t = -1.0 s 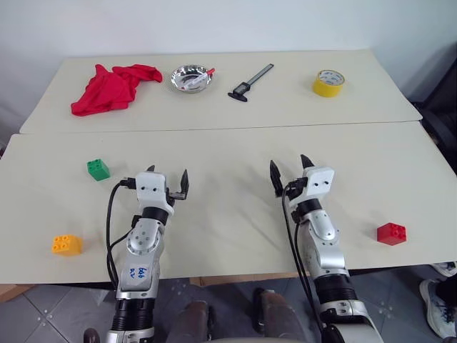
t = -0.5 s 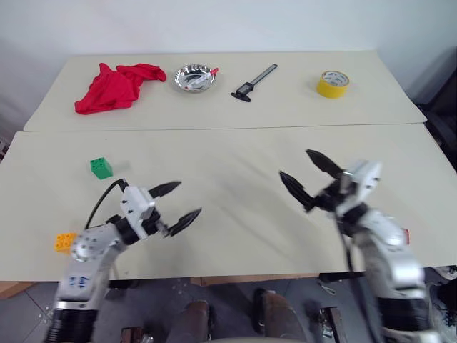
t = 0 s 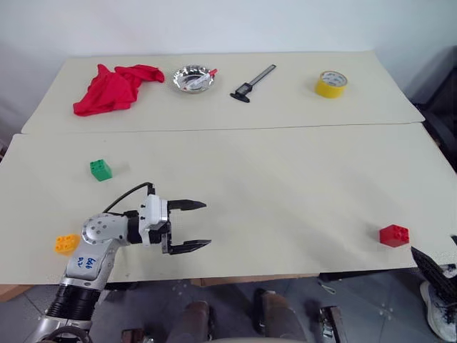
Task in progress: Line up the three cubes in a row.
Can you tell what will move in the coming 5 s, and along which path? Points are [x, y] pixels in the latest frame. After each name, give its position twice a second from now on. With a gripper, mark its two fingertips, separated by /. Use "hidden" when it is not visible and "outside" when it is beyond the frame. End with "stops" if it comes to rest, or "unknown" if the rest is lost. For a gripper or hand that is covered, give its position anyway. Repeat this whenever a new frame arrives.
red cube block: [395, 236] [395, 236] [400, 239] [393, 227] [268, 203] [253, 214] [253, 214] [257, 213] [252, 212] stops
green cube block: [101, 169] [104, 169] [108, 167] [108, 167] [98, 169] [101, 169] [101, 169] [109, 164] [101, 167] [103, 166] [153, 185]
orange-yellow cube block: [69, 244] [71, 243] [75, 240] [75, 240] [66, 246] [69, 244] [69, 244] [77, 236] hidden [69, 242] [68, 243]
left gripper: [207, 205]/[211, 241] [209, 200]/[216, 236] [211, 202]/[216, 237] [210, 199]/[216, 235] [187, 212]/[199, 246] [176, 210]/[193, 242] [29, 235]/[79, 237] [22, 207]/[71, 204] [74, 152]/[116, 150] [86, 163]/[116, 161] [147, 181]/[160, 188]
right gripper: [411, 247]/[452, 236] [413, 221]/[451, 219] [383, 241]/[418, 246] [383, 229]/[397, 229] [270, 212]/[272, 193] [258, 232]/[256, 204] [276, 224]/[274, 187] [266, 218]/[268, 178] [259, 220]/[259, 179] [257, 217]/[260, 177] [274, 223]/[279, 185]

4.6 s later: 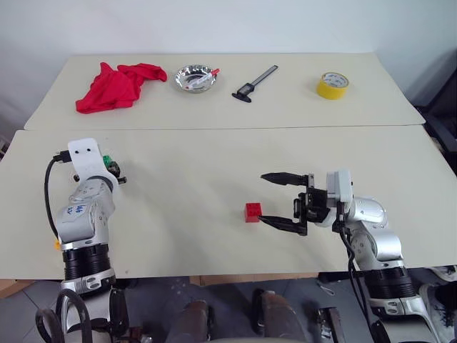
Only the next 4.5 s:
green cube block: [104, 165] [165, 190] [213, 210] [214, 208] [220, 208] stops
orange-yellow cube block: [69, 242] [67, 243] [65, 245] [63, 245] [69, 241] [70, 242] [67, 247] [88, 241] [135, 223] [176, 207]
left gripper: [93, 164]/[114, 162] [161, 185]/[171, 194] [213, 195]/[216, 216] [163, 182]/[172, 207] [0, 249]/[22, 245] [19, 266]/[58, 266] [58, 240]/[85, 245] [94, 230]/[107, 237] [144, 215]/[150, 227] [188, 202]/[188, 217]
right gripper: [257, 217]/[260, 177] [278, 224]/[284, 187] [293, 230]/[301, 194] [277, 230]/[282, 191] [242, 240]/[236, 190] [241, 253]/[230, 201] [240, 255]/[232, 205] [246, 252]/[242, 205] [259, 246]/[263, 203] [270, 240]/[279, 201]

